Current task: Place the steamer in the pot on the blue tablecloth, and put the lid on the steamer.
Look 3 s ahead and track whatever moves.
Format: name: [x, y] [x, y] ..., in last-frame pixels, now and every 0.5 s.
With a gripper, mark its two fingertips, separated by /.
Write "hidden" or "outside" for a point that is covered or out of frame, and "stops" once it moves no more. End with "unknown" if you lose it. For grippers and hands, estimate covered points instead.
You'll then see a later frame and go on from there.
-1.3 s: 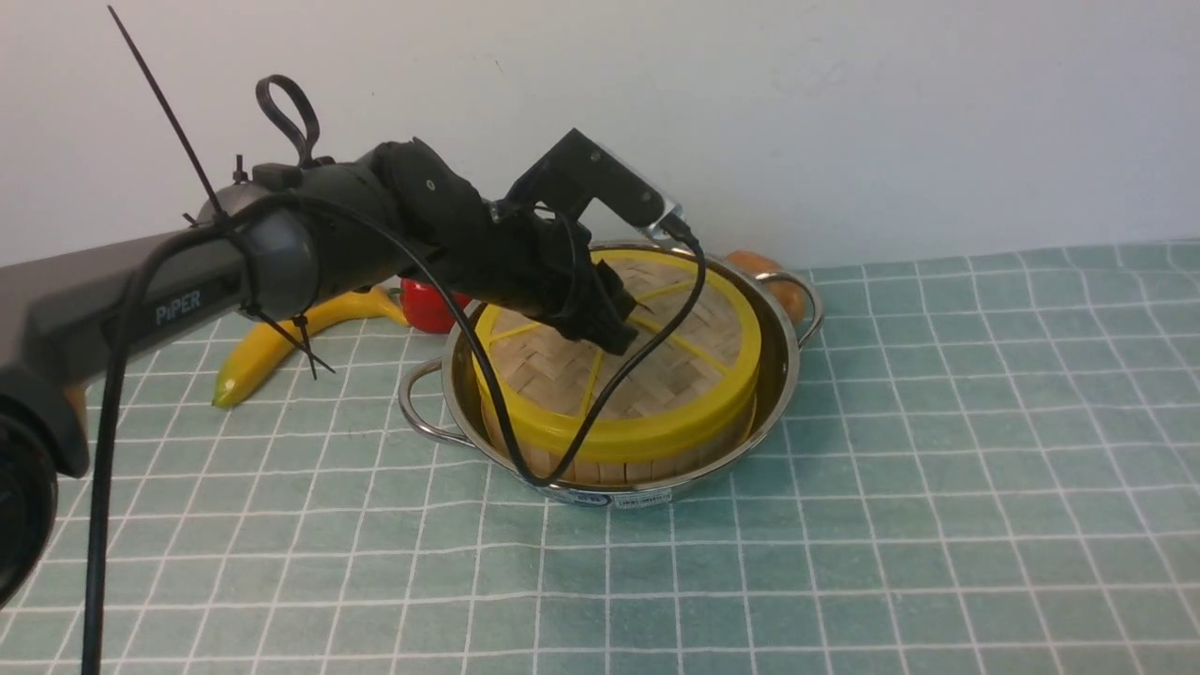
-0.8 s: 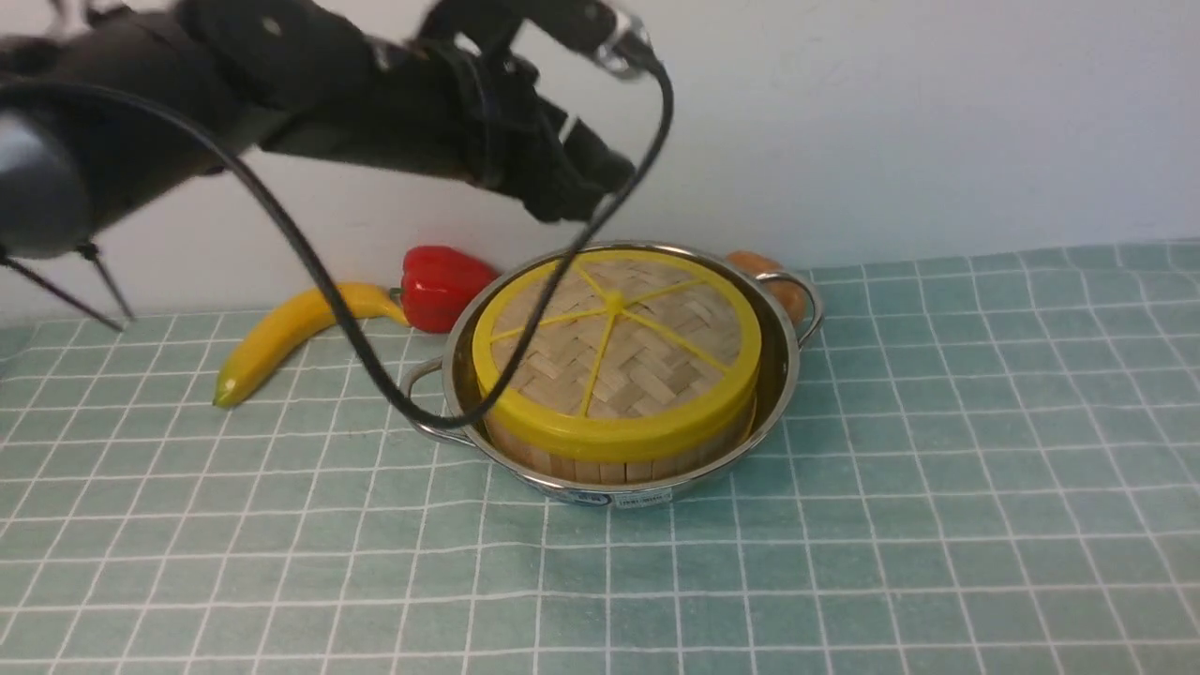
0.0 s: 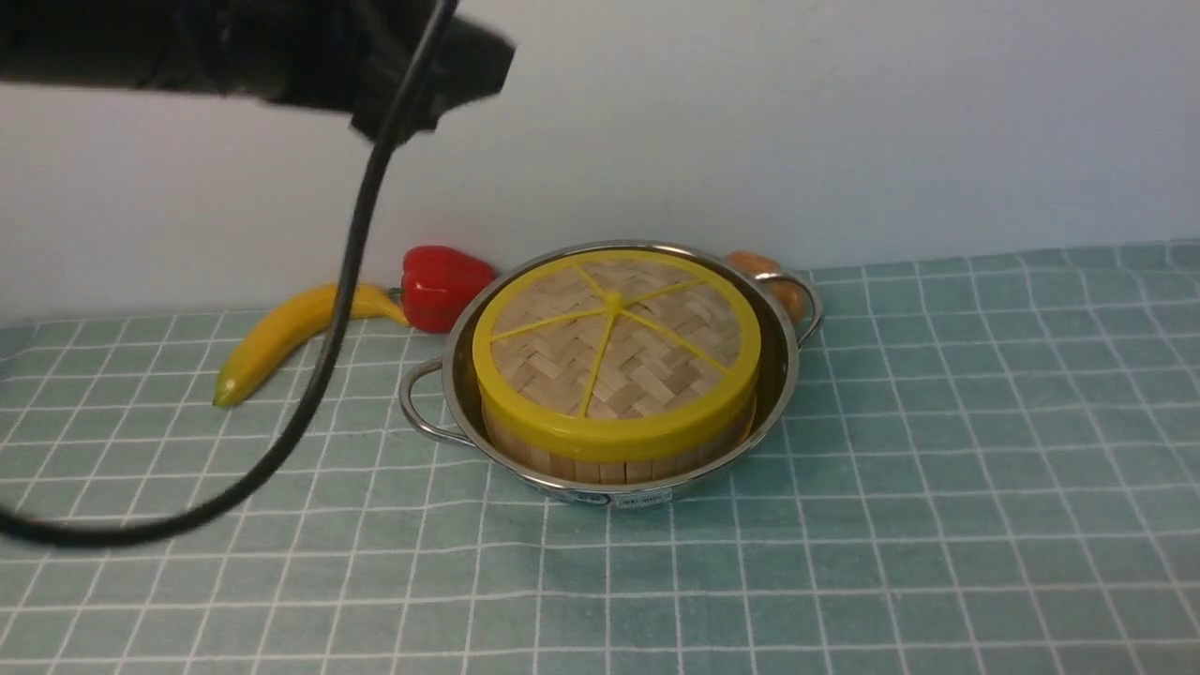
robot's left gripper: [410, 15]/[486, 59] [16, 428]/[130, 456] outside/[67, 666] outside outside stops

